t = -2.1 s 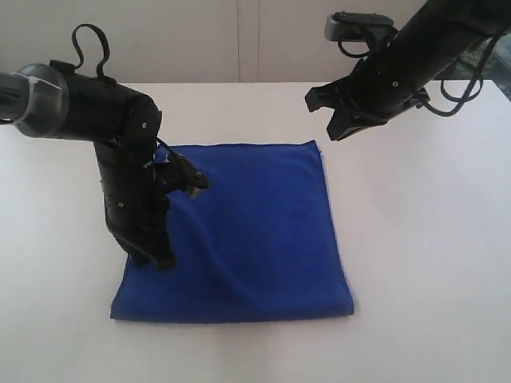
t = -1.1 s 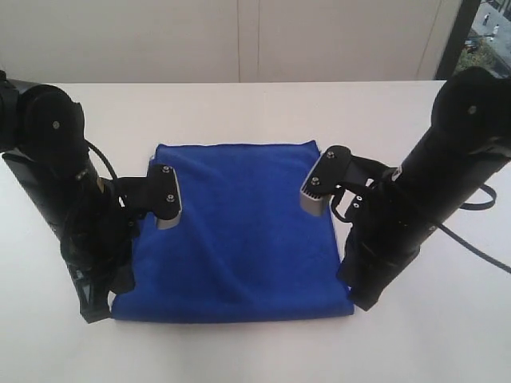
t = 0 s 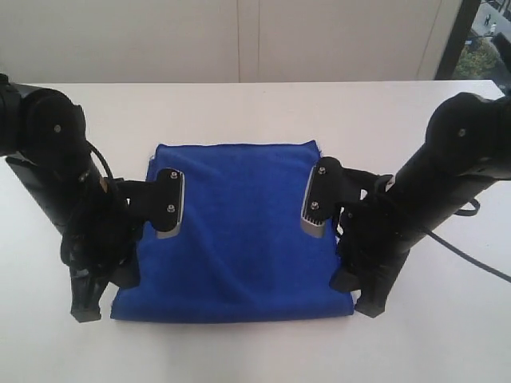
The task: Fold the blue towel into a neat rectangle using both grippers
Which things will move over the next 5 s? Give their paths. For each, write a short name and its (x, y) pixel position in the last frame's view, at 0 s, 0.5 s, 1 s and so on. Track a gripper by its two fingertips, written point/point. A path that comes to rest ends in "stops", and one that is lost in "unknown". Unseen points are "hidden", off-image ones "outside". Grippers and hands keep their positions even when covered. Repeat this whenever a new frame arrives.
blue towel: (236, 234) (236, 234) (236, 234) (236, 234) (236, 234) (236, 233) (237, 230) (239, 233) (236, 233) (233, 225) (230, 204)
robot's left gripper: (133, 276)/(133, 282) (136, 281)/(132, 312) (136, 290)/(132, 321) (137, 277)/(132, 309) (137, 273)/(131, 306) (137, 298)/(129, 331) (138, 307)/(136, 313) (132, 290)/(131, 295) (119, 317)/(118, 323) (134, 220)/(135, 225) (133, 161)/(136, 166)
robot's right gripper: (337, 289)/(342, 256) (331, 317)/(331, 274) (332, 340)/(333, 298) (331, 342)/(332, 300) (333, 330)/(332, 287) (336, 338)/(335, 294) (336, 315)/(336, 314) (341, 312)/(341, 311) (350, 300)/(350, 298) (341, 214)/(342, 213) (336, 165)/(337, 164)

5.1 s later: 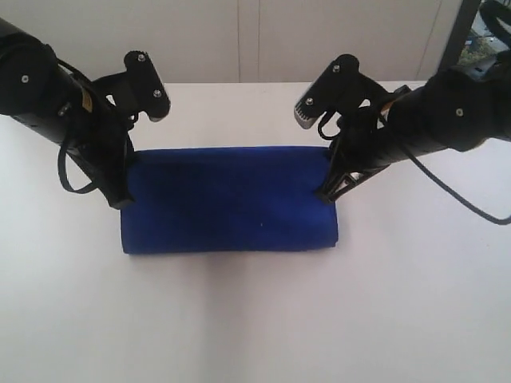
blue towel: (229, 200) (232, 199) (234, 197) (233, 194) (232, 198) (232, 199) (232, 199) (232, 199) (242, 198) (251, 197) (254, 198)
robot's left gripper: (130, 154)/(132, 159) (151, 153)/(153, 157) (153, 154)/(155, 158) (150, 153)/(153, 157) (146, 145)/(163, 174) (118, 159)/(128, 166) (91, 213)/(94, 214) (76, 222)/(79, 222) (76, 223)/(79, 223) (76, 223)/(79, 223) (74, 215)/(77, 214)
robot's right gripper: (332, 158)/(332, 157) (323, 149)/(324, 148) (326, 152)/(327, 151) (321, 154)/(322, 153) (310, 158)/(330, 137) (340, 162)/(351, 158) (350, 191)/(351, 191) (311, 184)/(311, 184) (312, 200)/(312, 200) (329, 200)/(329, 200) (341, 167)/(341, 167)

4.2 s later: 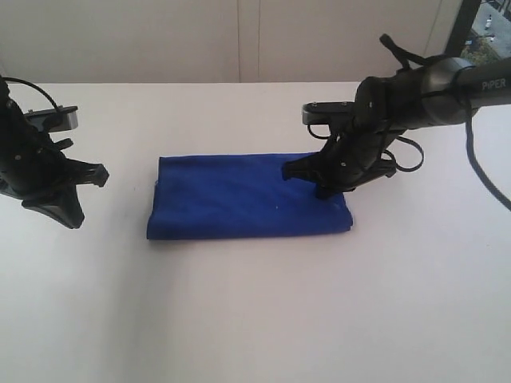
blue towel: (248, 197) (252, 197) (256, 198) stops
robot's left gripper: (76, 223)/(79, 223) (76, 223)/(79, 223) (65, 202)/(68, 202) (21, 225)/(24, 225) (3, 211)/(6, 211) stops
robot's right gripper: (323, 200)/(323, 200) (331, 199)/(331, 199) (353, 169)/(354, 169) (409, 168)/(410, 168) (496, 121)/(496, 121) outside outside outside outside stops

